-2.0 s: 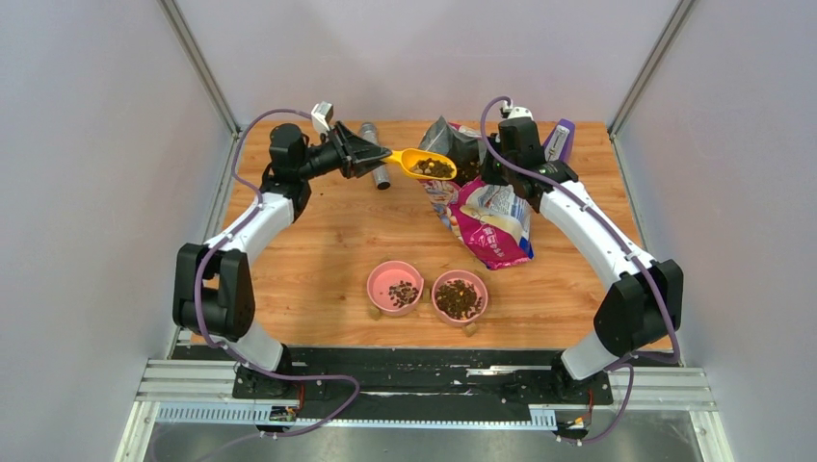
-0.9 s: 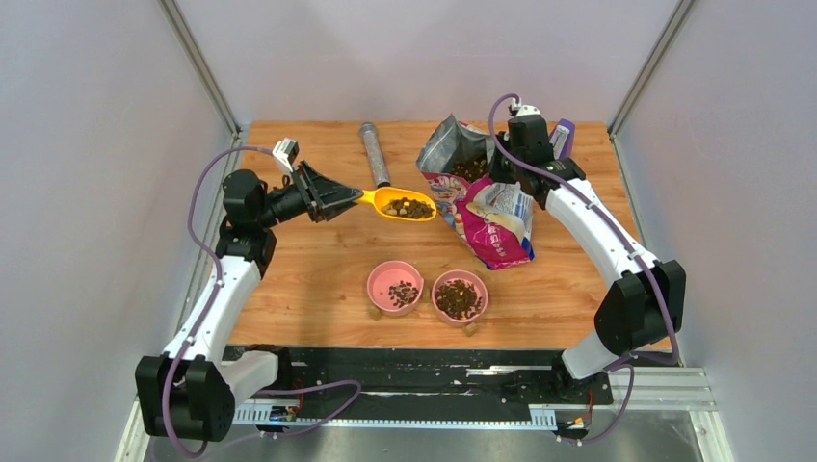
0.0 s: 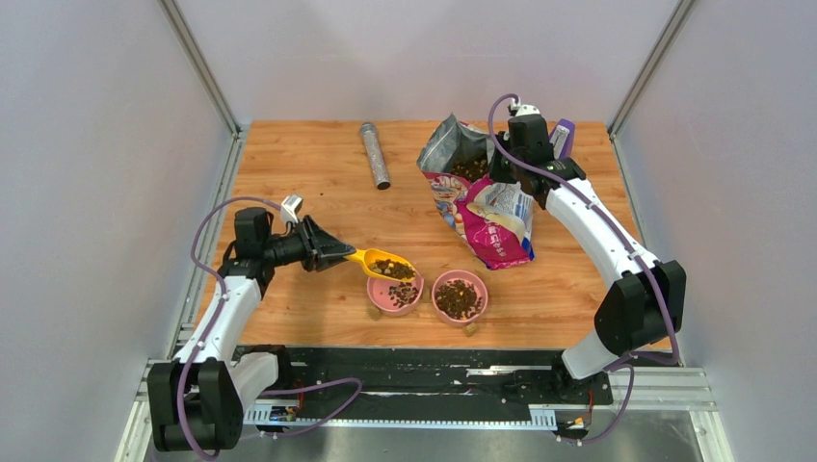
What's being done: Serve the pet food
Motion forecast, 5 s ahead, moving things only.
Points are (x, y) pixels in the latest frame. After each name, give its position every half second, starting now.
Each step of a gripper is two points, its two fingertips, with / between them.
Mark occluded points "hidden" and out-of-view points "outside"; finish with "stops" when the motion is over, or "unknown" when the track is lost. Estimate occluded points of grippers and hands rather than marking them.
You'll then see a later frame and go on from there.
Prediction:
yellow plastic scoop: (380, 263) (366, 269) (361, 264) (355, 258) (349, 247) (344, 239) (334, 230) (326, 230) (327, 219) (368, 217) (370, 217)
robot's left gripper: (352, 253)/(354, 249) (343, 261)/(347, 257) (339, 249)/(344, 246) (342, 245)/(348, 244) (334, 235)/(341, 234) (312, 229)/(317, 224) (315, 225)/(319, 219) (294, 244)/(308, 222) (307, 199)/(326, 181) (299, 201)/(323, 183) (363, 187)/(387, 179)

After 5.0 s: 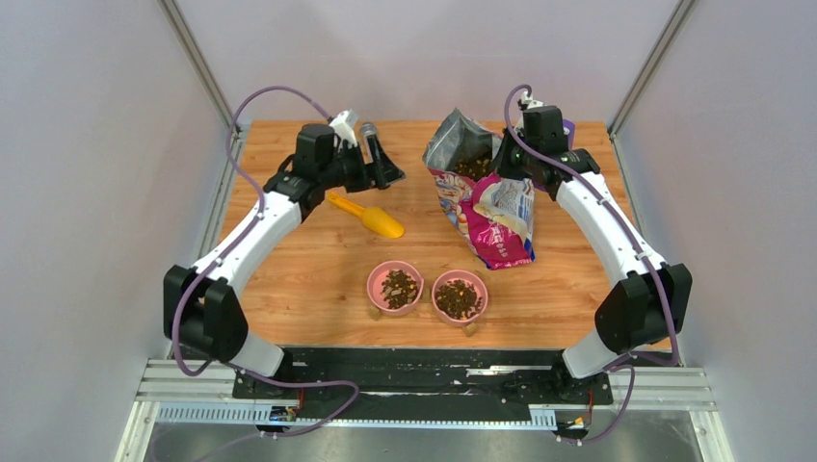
robot's left gripper: (379, 179)/(402, 173) (411, 130)/(434, 131) (407, 135)/(431, 134) (407, 121)/(432, 123) (429, 153)/(442, 152) (437, 141)/(437, 141) (435, 140)/(435, 140) (436, 140)/(436, 140) (432, 128)/(443, 123) (445, 128)/(445, 128) (427, 131)/(427, 131)
robot's right gripper: (489, 168)/(490, 168) (482, 173)/(483, 173) (480, 173)/(481, 173) (480, 173)/(481, 173) (475, 176)/(476, 176) (458, 177)/(491, 176) (448, 206)/(482, 190) (448, 206)/(477, 196) (468, 197)/(472, 196) (467, 197)/(468, 197) (484, 186)/(485, 186)

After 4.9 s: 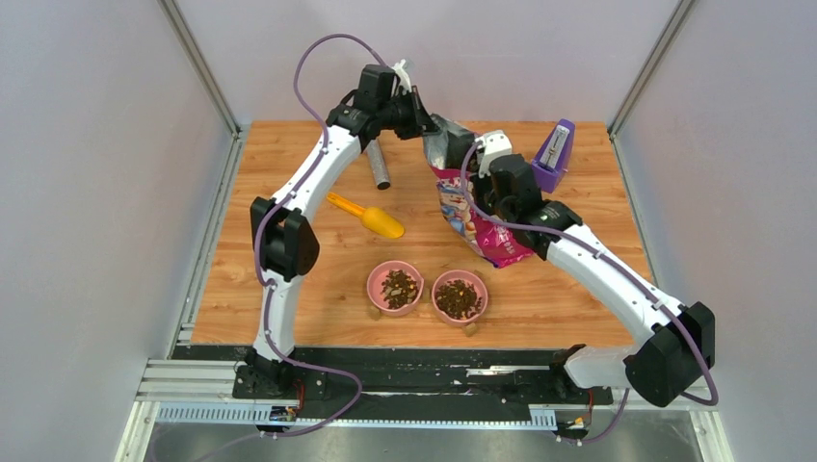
pink and blue cat food bag: (477, 194) (465, 190) (458, 187) (457, 185) (456, 186) (456, 187) (457, 190) (460, 190) (461, 190) (458, 192) (455, 194)
robot's left gripper: (437, 129)/(437, 129) (409, 137)/(409, 137) (404, 142)/(404, 142) (382, 121)/(399, 114) (371, 112)/(392, 127) (375, 124)/(386, 151) (398, 122)/(401, 148) (419, 142)/(417, 153) (414, 144)/(414, 144) (404, 154)/(404, 154) (402, 165)/(402, 165)
robot's right gripper: (474, 192)/(476, 192) (485, 180)/(487, 180) (484, 182)/(485, 181) (479, 179)/(480, 178) (481, 179)/(481, 179) (484, 183)/(485, 182) (487, 186)/(488, 185) (489, 183)/(489, 182) (492, 178)/(493, 178) (500, 171)/(501, 171) (500, 169)/(508, 161)

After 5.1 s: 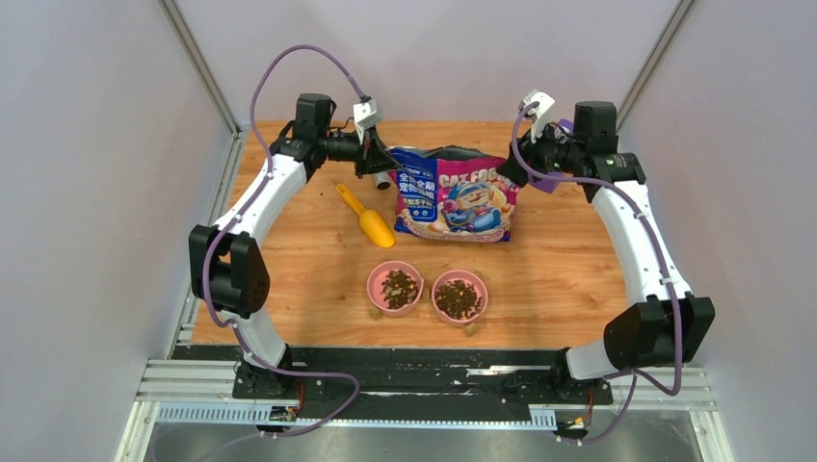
robot's right gripper: (497, 170)/(511, 155) (442, 177)/(461, 144) (428, 173)/(445, 139) (439, 178)/(445, 162) (455, 177)/(458, 167) (491, 170)/(492, 169) (499, 172)/(500, 171) (455, 165)/(469, 139) (404, 177)/(414, 152) (399, 159)/(410, 130) (401, 163)/(405, 153)

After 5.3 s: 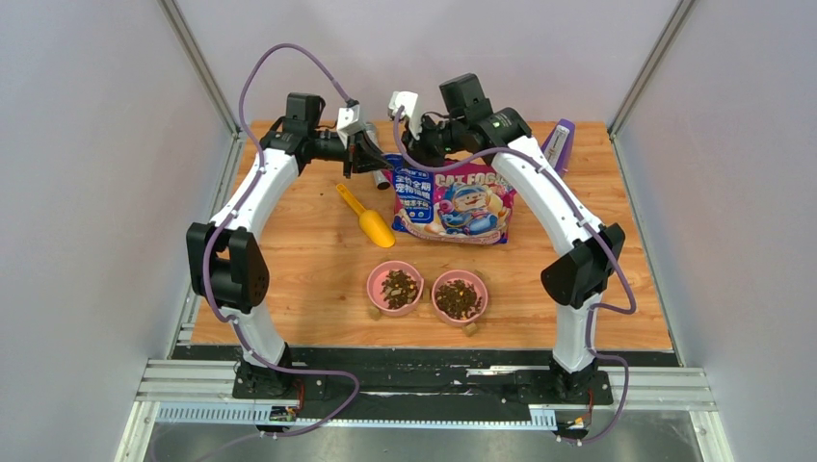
pink and blue cat food bag: (453, 199) (452, 200) (452, 200) (453, 200) (473, 203) (496, 208) (500, 209) (499, 209) (499, 209) (481, 207) (473, 207)
robot's left gripper: (393, 166)/(393, 166) (391, 165)/(391, 165) (391, 166)/(391, 166) (391, 165)/(391, 165) (391, 163)/(391, 163) (378, 149)/(379, 158) (424, 150)/(423, 165) (445, 148)/(445, 164) (453, 164)/(453, 164) (429, 158)/(429, 158) (413, 159)/(413, 166)
robot's right gripper: (403, 166)/(403, 164) (400, 167)/(400, 166) (414, 170)/(414, 168) (459, 174)/(459, 173) (489, 176)/(489, 175) (512, 190)/(529, 171) (467, 179)/(482, 158) (459, 171)/(470, 157) (454, 171)/(464, 156) (447, 173)/(458, 156) (426, 174)/(435, 157)

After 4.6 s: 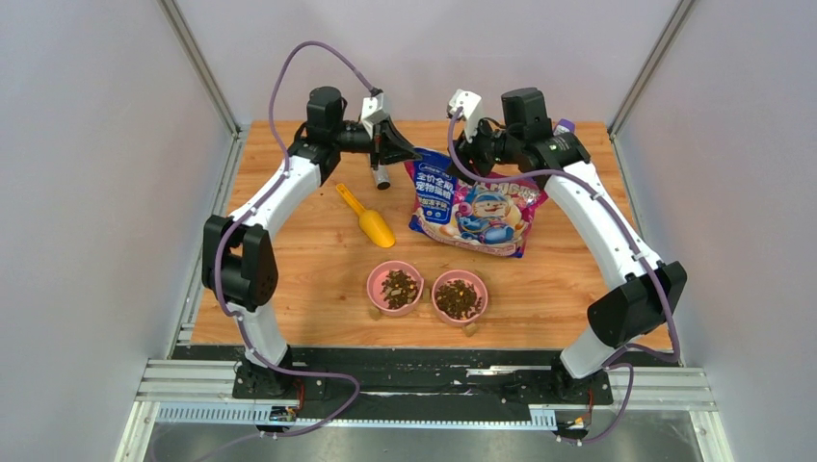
robot's left gripper: (421, 155)/(421, 155) (412, 161)/(412, 169) (416, 165)/(416, 165) (413, 164)/(413, 164) (413, 165)/(413, 165) (404, 164)/(404, 164) (380, 151)/(380, 153) (420, 150)/(419, 165) (435, 157)/(435, 161) stops
robot's right gripper: (445, 171)/(456, 154) (419, 175)/(426, 161) (425, 170)/(427, 168) (436, 173)/(436, 172) (493, 184)/(494, 183) (518, 170)/(519, 169) (534, 172)/(543, 163) (496, 171)/(520, 146) (473, 173)/(489, 153) (455, 164)/(460, 155) (444, 161)/(445, 160)

